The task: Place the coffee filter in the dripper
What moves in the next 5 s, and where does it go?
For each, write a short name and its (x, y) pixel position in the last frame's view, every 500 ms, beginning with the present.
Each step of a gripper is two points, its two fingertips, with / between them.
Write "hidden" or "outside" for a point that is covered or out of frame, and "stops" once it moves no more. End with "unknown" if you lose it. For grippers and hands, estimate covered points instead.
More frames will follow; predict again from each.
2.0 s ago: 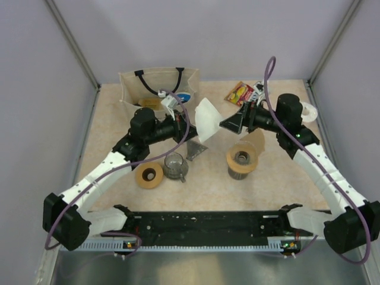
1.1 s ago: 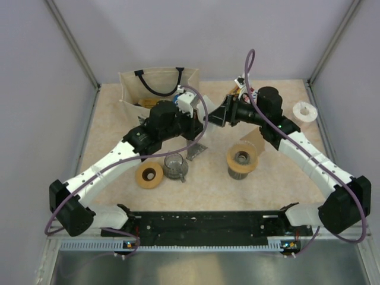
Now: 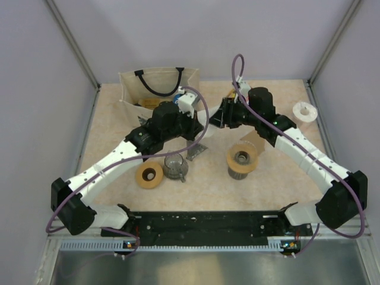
white paper coffee filter: (207, 121) (208, 115) (209, 114) (210, 111) (212, 113) (215, 115) (216, 116) (214, 119) (213, 127) (212, 125) (210, 124)
robot's left gripper: (203, 127)/(203, 127) (200, 123)/(200, 123) (201, 122)/(201, 122) (203, 120)/(203, 120) (196, 117)/(196, 117) (190, 120)/(209, 122) (192, 117)/(212, 121) (182, 115)/(203, 117) (194, 118)/(211, 123) (194, 120)/(204, 123) (192, 121)/(197, 122)
robot's right gripper: (208, 121)/(217, 120) (210, 120)/(219, 119) (211, 116)/(220, 115) (211, 111)/(214, 111) (217, 115)/(217, 115) (218, 118)/(218, 118) (217, 120)/(217, 120) (217, 125)/(217, 125) stops

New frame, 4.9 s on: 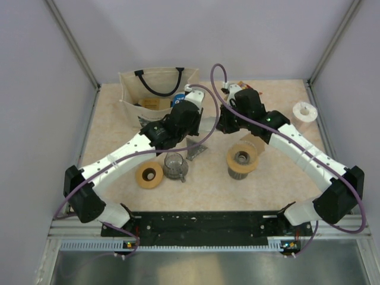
white paper coffee filter: (210, 124) (209, 124) (216, 125) (223, 125) (227, 127) (226, 131) (226, 132) (223, 128) (219, 122) (224, 127) (234, 142)
robot's left gripper: (193, 121)/(198, 122) (190, 121)/(197, 123) (192, 121)/(211, 131) (207, 115)/(224, 126) (217, 123)/(221, 126) (210, 124)/(223, 134) (219, 131)/(223, 134) (213, 127)/(213, 127) (205, 120)/(205, 120) (209, 125)/(209, 125) (225, 140)/(225, 140)
robot's right gripper: (217, 127)/(217, 127) (216, 127)/(217, 127) (222, 129)/(222, 129) (233, 126)/(234, 126) (235, 129)/(236, 129) (233, 133)/(233, 133) (230, 131)/(230, 131) (233, 129)/(234, 129) (232, 126)/(232, 126) (233, 128)/(233, 128) (244, 145)/(244, 144)

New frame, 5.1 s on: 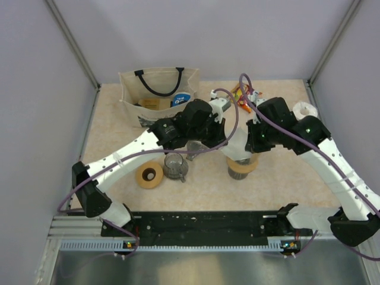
white paper coffee filter: (237, 146) (240, 150) (239, 149) (240, 148) (243, 149) (244, 151) stops
robot's left gripper: (227, 143)/(227, 143) (231, 147)/(231, 147) (231, 146)/(231, 146) (231, 145)/(231, 145) (232, 146)/(232, 146) (226, 144)/(238, 151) stops
robot's right gripper: (246, 148)/(247, 148) (250, 153)/(252, 153) (252, 150)/(257, 149) (253, 148)/(254, 148) (255, 152)/(256, 152) (254, 153)/(255, 153) (250, 152)/(261, 151) (251, 146)/(263, 145) (251, 148)/(262, 146) (250, 150)/(262, 149) (248, 147)/(260, 146)

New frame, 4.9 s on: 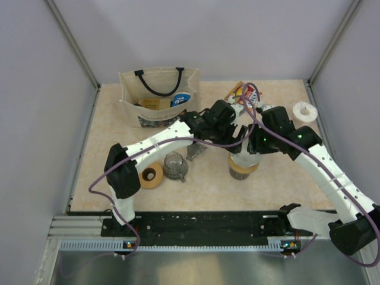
wooden ring holder: (149, 175) (149, 175) (149, 175) (149, 175) (149, 175) (149, 175) (150, 172) (151, 150) (171, 147) (173, 154) (175, 159)
robot's left gripper: (223, 142)/(240, 151) (215, 124)/(234, 134) (153, 136)/(173, 131) (130, 170)/(147, 157) (129, 187)/(145, 174) (137, 186)/(148, 177) (138, 185)/(145, 179) (139, 158)/(147, 153) (163, 152)/(172, 149) (162, 159)/(171, 156) (161, 162)/(170, 160)
robot's right gripper: (248, 149)/(260, 148) (254, 130)/(272, 126) (252, 112)/(275, 109) (231, 110)/(252, 107) (234, 116)/(255, 112) (234, 118)/(255, 114) (235, 118)/(257, 115) (239, 120)/(261, 116) (259, 117)/(284, 120) (263, 117)/(288, 121) (264, 118)/(289, 122)

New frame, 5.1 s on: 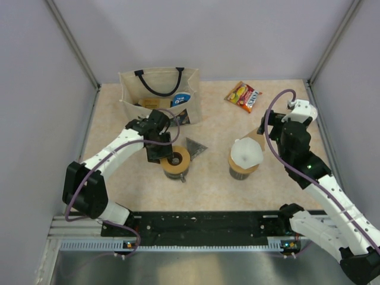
ribbed glass dripper cone: (195, 148) (195, 148) (195, 148) (195, 148) (195, 148) (195, 148) (194, 149) (192, 147) (194, 135) hidden (176, 145)
robot's left gripper: (160, 163)/(172, 160) (153, 161)/(174, 157) (170, 128)/(191, 124) (193, 126)/(210, 133) (199, 129)/(207, 142) (196, 137)/(203, 148) (197, 144)/(200, 150) (199, 147)/(199, 147) (201, 122)/(201, 122) (172, 116)/(172, 116) (178, 139)/(178, 139)

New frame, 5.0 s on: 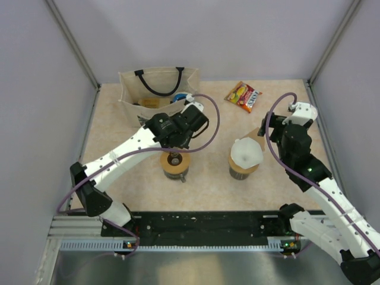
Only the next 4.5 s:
ribbed glass dripper cone: (176, 145) (174, 150) (174, 151) stops
robot's left gripper: (178, 140)/(178, 140) (179, 147)/(179, 147) (180, 148)/(180, 148) (181, 149)/(181, 149) (178, 157)/(185, 160) (173, 150)/(195, 157) (145, 149)/(166, 143) (162, 157)/(170, 153) (165, 159)/(168, 158) (167, 159)/(168, 158)

